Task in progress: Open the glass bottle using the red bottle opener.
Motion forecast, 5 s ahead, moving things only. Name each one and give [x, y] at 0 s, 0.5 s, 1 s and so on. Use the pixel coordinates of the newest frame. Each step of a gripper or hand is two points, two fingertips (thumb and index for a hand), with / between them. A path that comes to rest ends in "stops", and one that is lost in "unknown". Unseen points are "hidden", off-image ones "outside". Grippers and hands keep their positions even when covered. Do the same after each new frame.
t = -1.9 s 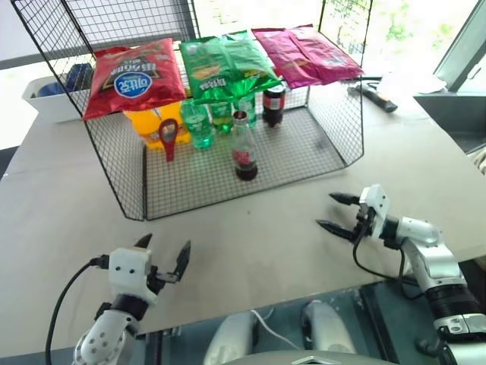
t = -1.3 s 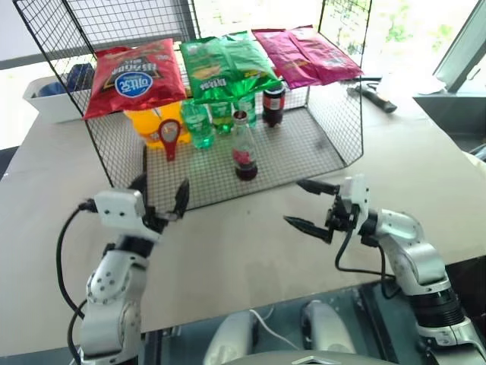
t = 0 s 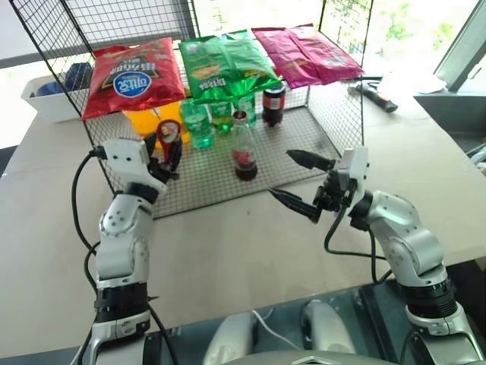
red bottle opener: [169, 138] [169, 137] [176, 147] [236, 163] [255, 172] [275, 172] [301, 157] [310, 136] stops
glass cola bottle: [244, 150] [244, 150] [243, 150] [243, 150] [243, 150] [243, 150] [244, 149] [247, 148] [247, 149] [244, 158] [245, 171]
red bottle cap: [240, 115] [240, 115] [239, 115] [238, 115] [240, 115] [239, 115] [240, 115] [243, 113] [243, 114] [243, 122] [244, 134]
left gripper: [155, 133]/[179, 135] [163, 135]/[169, 133] [172, 145]/[176, 144] [230, 162]/[235, 160] [251, 169]/[254, 170] [247, 170]/[258, 172] [227, 157]/[254, 167] [224, 133]/[256, 151] [235, 131]/[264, 145] [237, 140]/[266, 153] [240, 151]/[269, 165]
right gripper: [286, 151]/[268, 189] [284, 152]/[266, 190] [284, 153]/[266, 190] [273, 182]/[257, 211] [259, 196]/[247, 211] [270, 194]/[267, 198] [299, 172]/[294, 176] [308, 147]/[301, 151] [309, 145]/[303, 149] stops
human hand: outside outside outside outside outside [426, 95]/[426, 89] [451, 99]/[455, 99] [481, 133]/[484, 139] outside outside outside

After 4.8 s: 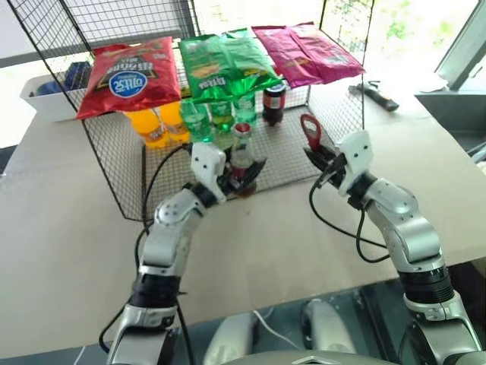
red bottle opener: [311, 134] [308, 131] [306, 130] [306, 130] [297, 134] [279, 144] [260, 155] [252, 158] [251, 154] [254, 152] [258, 145]
glass cola bottle: [243, 163] [249, 178] [249, 187] [248, 189] [248, 189] [248, 189] [247, 189] [247, 189] [248, 187] stops
red bottle cap: [242, 127] [246, 144] [245, 156] [245, 159] [245, 159] [245, 159] [245, 160] [245, 160] [246, 156] [248, 154] [250, 151]
left gripper: [238, 145]/[267, 158] [243, 160]/[273, 172] [243, 158]/[278, 177] [248, 153]/[279, 175] [247, 150]/[276, 172] [244, 154]/[271, 170] [241, 157]/[267, 169] [240, 159]/[265, 168] [240, 156]/[266, 164] [242, 154]/[268, 162] [243, 152]/[269, 160]
right gripper: [309, 144]/[304, 148] [306, 142]/[300, 146] [304, 141]/[298, 145] [303, 141]/[298, 145] [296, 142]/[291, 147] [281, 144]/[277, 149] [266, 146]/[262, 151] [260, 143]/[257, 149] [258, 136]/[257, 141] [261, 133]/[259, 138] [264, 122]/[262, 127]

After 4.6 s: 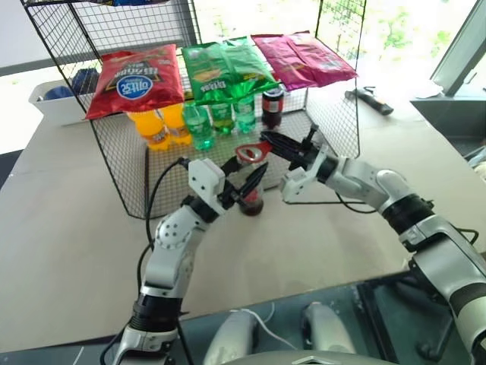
red bottle opener: [255, 151] [259, 143] [263, 136] [267, 125] [270, 147] [273, 140] [276, 167] [279, 179] [280, 181] [283, 175] [277, 170]
red bottle cap: [249, 154] [250, 151] [248, 153] [246, 155] [245, 156] [249, 164] hidden [153, 205] stops
left gripper: [242, 154]/[268, 162] [244, 151]/[270, 159] [243, 153]/[269, 160] [241, 155]/[268, 162] [241, 155]/[267, 163] [241, 155]/[267, 163] [241, 155]/[267, 163] [237, 162]/[268, 177] [235, 164]/[268, 182] [229, 176]/[261, 195] [208, 193]/[239, 214]
right gripper: [262, 132]/[260, 138] [265, 119]/[263, 124] [270, 112]/[268, 118] [275, 100]/[273, 106] [278, 130]/[276, 135] [281, 122]/[279, 127] [281, 160]/[279, 166] [282, 180]/[279, 185] [283, 183]/[280, 188] [288, 181]/[282, 188] [291, 182]/[277, 196]

